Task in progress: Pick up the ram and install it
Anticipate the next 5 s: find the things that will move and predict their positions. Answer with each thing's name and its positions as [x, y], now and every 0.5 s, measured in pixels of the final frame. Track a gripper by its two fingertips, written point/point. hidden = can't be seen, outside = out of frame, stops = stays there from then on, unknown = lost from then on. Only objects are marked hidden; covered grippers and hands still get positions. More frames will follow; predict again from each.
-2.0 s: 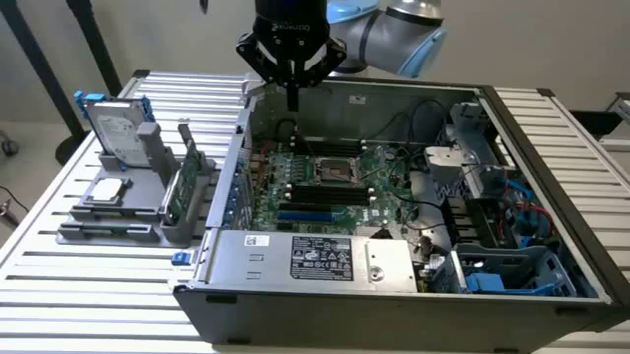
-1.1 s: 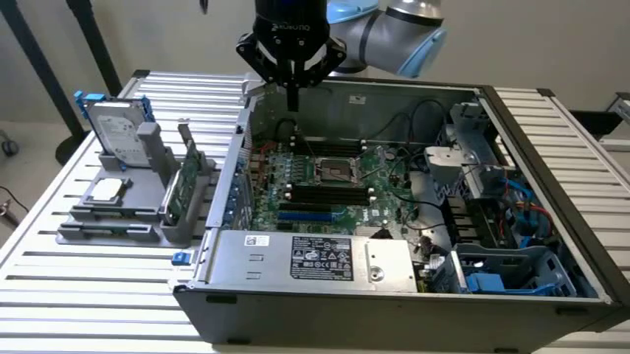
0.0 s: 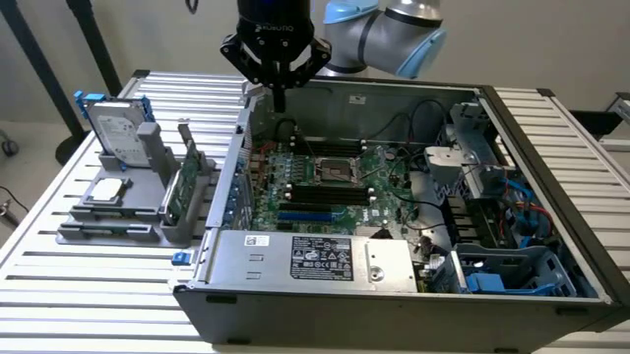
gripper: [279, 109]/[279, 109] [262, 110]/[262, 110] [245, 112]/[245, 112] [229, 115]/[228, 114] [212, 117]/[211, 117] [195, 119]/[195, 119] [178, 122]/[178, 122] [162, 125]/[161, 125] [145, 127]/[145, 127] [128, 129]/[128, 129] [112, 132]/[112, 132]

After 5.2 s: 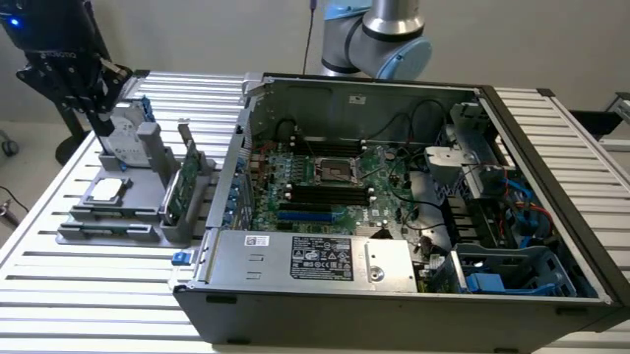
gripper: [106, 133]/[105, 133] [90, 136]/[90, 136] [80, 138]/[80, 138] [77, 142]/[77, 142] [77, 144]/[76, 144] [77, 148]/[77, 148] [78, 152]/[78, 152] stops

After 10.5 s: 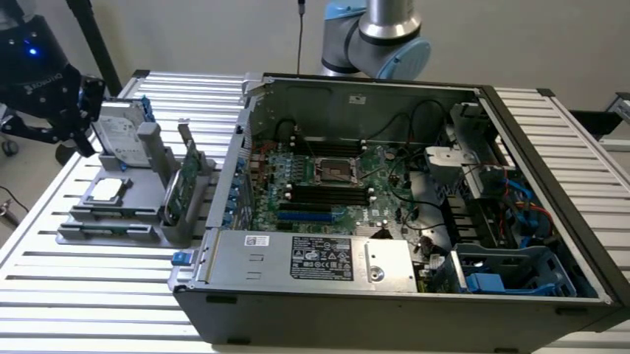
gripper: [86, 154]/[86, 155] [87, 154]/[86, 154] [87, 154]/[87, 155] [88, 157]/[88, 157] [90, 161]/[89, 161] [90, 165]/[90, 165] [91, 169]/[90, 169] [90, 172]/[89, 172] [86, 178]/[86, 178] [83, 186]/[83, 186] [83, 192]/[82, 193]

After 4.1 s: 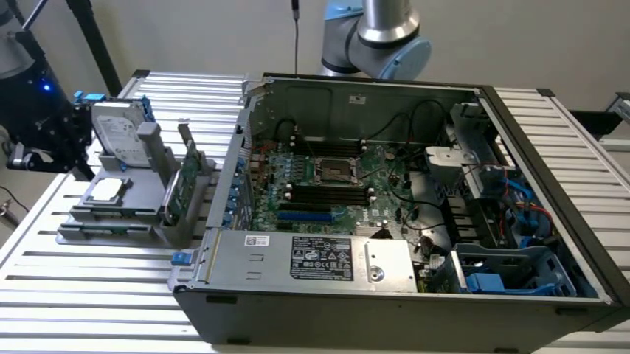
gripper: [85, 179]/[85, 180] [83, 188]/[83, 188] [83, 193]/[82, 195] [89, 191]/[79, 205] [92, 193]/[80, 210] [94, 197]/[83, 215] [95, 202]/[85, 220] [97, 206]/[87, 224] [99, 211]/[89, 229] [101, 216]/[91, 234] [104, 219]/[95, 237]

